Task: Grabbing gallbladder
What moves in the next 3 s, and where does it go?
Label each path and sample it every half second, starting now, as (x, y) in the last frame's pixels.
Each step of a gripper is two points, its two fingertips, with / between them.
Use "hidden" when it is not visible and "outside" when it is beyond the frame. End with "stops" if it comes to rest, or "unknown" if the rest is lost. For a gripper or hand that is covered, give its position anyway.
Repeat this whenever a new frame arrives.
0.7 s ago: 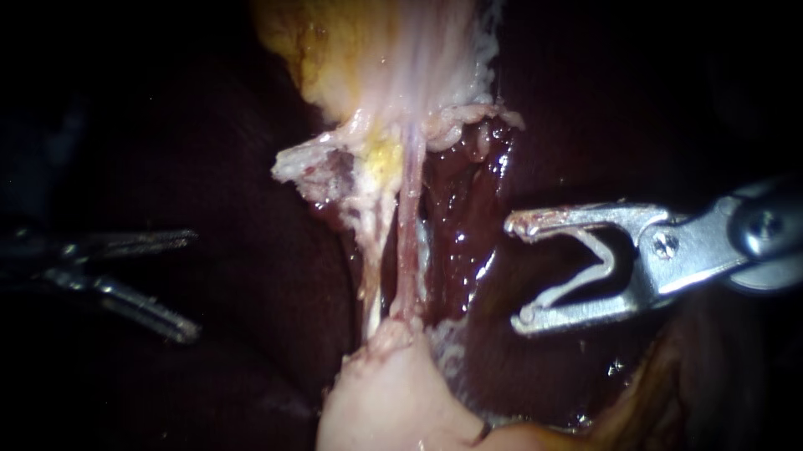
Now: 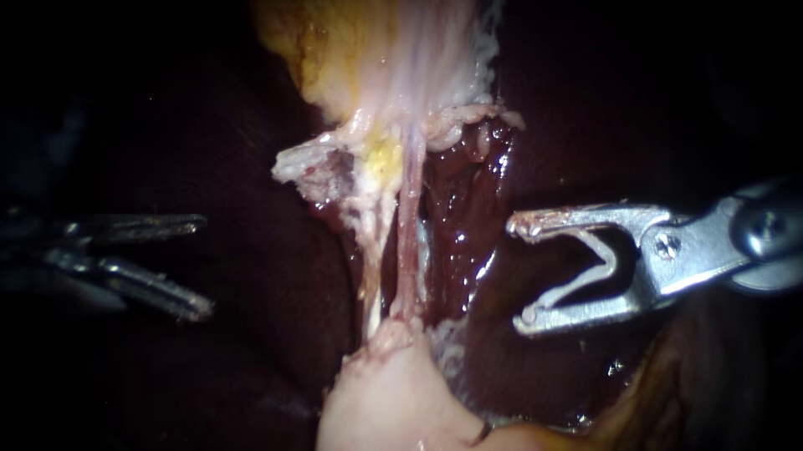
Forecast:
gallbladder: (380, 78) (380, 78) (384, 77) (389, 76) (379, 76) (358, 69) (341, 63)
left gripper: (205, 223)/(211, 311) (228, 123)/(247, 214) (282, 118)/(306, 200) (339, 123)/(369, 193) (330, 132)/(343, 162) (285, 115)/(290, 127) (245, 95)/(248, 104)

